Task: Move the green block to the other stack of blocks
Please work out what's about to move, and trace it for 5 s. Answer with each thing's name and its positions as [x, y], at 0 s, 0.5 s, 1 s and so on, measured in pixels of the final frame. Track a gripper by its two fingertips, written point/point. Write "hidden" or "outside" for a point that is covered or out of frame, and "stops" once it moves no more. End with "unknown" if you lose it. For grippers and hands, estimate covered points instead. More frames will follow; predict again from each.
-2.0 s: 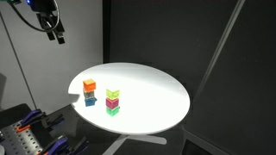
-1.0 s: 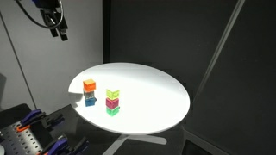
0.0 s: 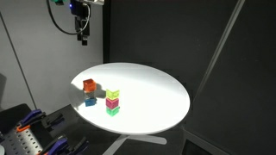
gripper: [84, 45]/[80, 41] [96, 47]/[93, 43] [102, 52]/[98, 47] [107, 58]/[101, 53] [111, 65]/[105, 59] [114, 73]/[107, 67] [115, 82]/[108, 76] [115, 85]/[107, 79] [114, 86]/[107, 80] stops

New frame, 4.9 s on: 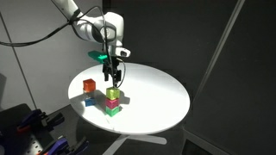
lime green block: [113, 93] [113, 93] [113, 93] [113, 93] [113, 93] [110, 87] [107, 80] [103, 76] [99, 75] [96, 75] [93, 74]
gripper: [115, 87]/[107, 82] [116, 89]/[109, 83] [118, 91]/[110, 85] [118, 93]/[110, 87] [116, 94]/[112, 91] [114, 90]/[109, 87] [112, 82]/[106, 79] [108, 78]/[102, 75] [103, 76]/[97, 74] [101, 76]/[95, 74] [97, 74]/[91, 72]

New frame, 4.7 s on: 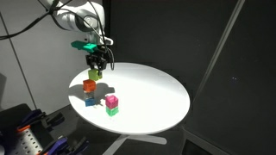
lime green block: [95, 74] [92, 73] [90, 75] [88, 75] [87, 75] [88, 75] [89, 75] stops
gripper: [100, 76]/[93, 73] [96, 74]/[91, 72] [94, 76]/[88, 73] [92, 76]/[86, 73] [92, 76]/[86, 73] [92, 76]/[86, 73] [93, 76]/[87, 73] [93, 76]/[88, 74] [93, 77]/[88, 74] [96, 77]/[86, 72] [96, 75]/[87, 70]

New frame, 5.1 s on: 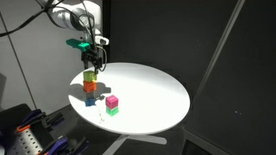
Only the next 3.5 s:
gripper: [96, 74]/[87, 69] [94, 70]/[85, 65] [89, 65]/[79, 60] [81, 60]/[71, 56] [74, 57]/[64, 52] [69, 53]/[59, 49] [67, 51]/[57, 46] [67, 51]/[56, 47]

